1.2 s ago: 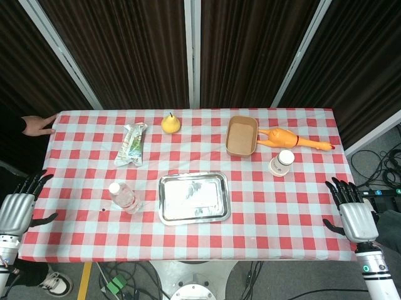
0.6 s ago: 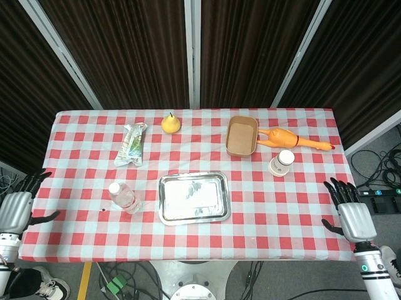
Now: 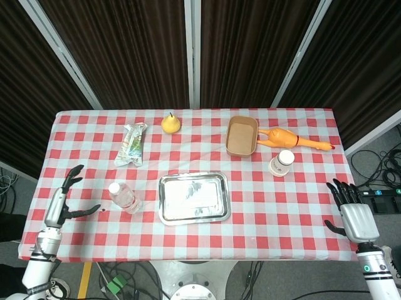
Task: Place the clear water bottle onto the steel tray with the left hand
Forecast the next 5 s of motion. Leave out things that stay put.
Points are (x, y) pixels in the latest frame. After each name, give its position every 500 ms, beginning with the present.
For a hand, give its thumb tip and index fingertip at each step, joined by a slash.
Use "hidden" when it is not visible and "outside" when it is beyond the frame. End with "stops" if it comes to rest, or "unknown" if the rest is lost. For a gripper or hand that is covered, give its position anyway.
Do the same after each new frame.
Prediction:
clear water bottle: (125, 197) (126, 197) (132, 197) (125, 199) (130, 180) (136, 152) (139, 151) (142, 152) (119, 137) (122, 142) (144, 159)
left robot hand: (100, 205)/(83, 166) (128, 216)/(119, 175) (145, 208)/(139, 173) (139, 205)/(136, 187) (143, 183)/(139, 171) (150, 157)/(147, 143) (153, 155)/(149, 142) (155, 155)/(152, 143) (133, 140)/(128, 128) (135, 144)/(131, 133) (157, 162)/(154, 150)
right robot hand: (325, 221)/(326, 182) (328, 220)/(330, 182) (330, 220)/(333, 182) (330, 220)/(333, 182) (329, 220)/(332, 182) (330, 219)/(334, 181) (332, 219)/(336, 182) (331, 221)/(335, 183) (334, 221)/(338, 183) (331, 221)/(333, 184) (332, 220)/(335, 183)

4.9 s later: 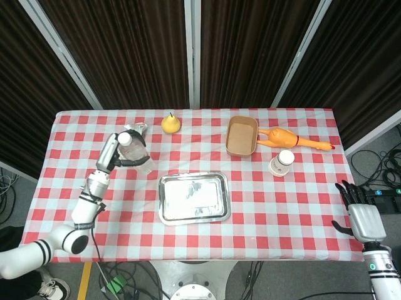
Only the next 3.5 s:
clear water bottle: (136, 154) (174, 178) (182, 192) stops
left robot hand: (150, 157)/(146, 145) (186, 182)/(184, 170) (194, 195)/(192, 181) (195, 200)/(194, 183) (196, 201)/(198, 163) (198, 189)/(199, 146) (150, 141)/(140, 96) (78, 161)/(69, 124)

